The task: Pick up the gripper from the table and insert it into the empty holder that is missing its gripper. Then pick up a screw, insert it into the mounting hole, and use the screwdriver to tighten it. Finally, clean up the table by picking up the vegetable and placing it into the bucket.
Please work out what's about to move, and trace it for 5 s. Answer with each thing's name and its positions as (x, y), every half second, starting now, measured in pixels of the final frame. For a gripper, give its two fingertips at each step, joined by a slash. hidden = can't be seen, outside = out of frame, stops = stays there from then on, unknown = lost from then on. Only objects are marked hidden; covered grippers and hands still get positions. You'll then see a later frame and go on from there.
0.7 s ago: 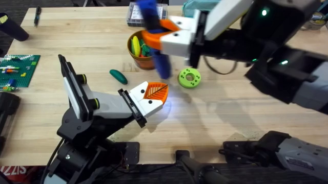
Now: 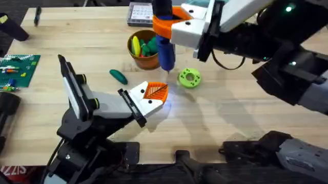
blue electric screwdriver: (163, 24) (147, 27) (131, 31) (122, 34) (124, 35) (125, 35) (127, 36) stops
right gripper: (153, 20)/(158, 11) (136, 29)/(142, 16) (119, 37)/(126, 21) (110, 41)/(117, 24) (111, 39)/(118, 24) (113, 38)/(120, 24) (114, 37)/(122, 24) (114, 36)/(122, 24) (113, 36)/(122, 23) (114, 37)/(123, 24) (115, 38)/(123, 25)

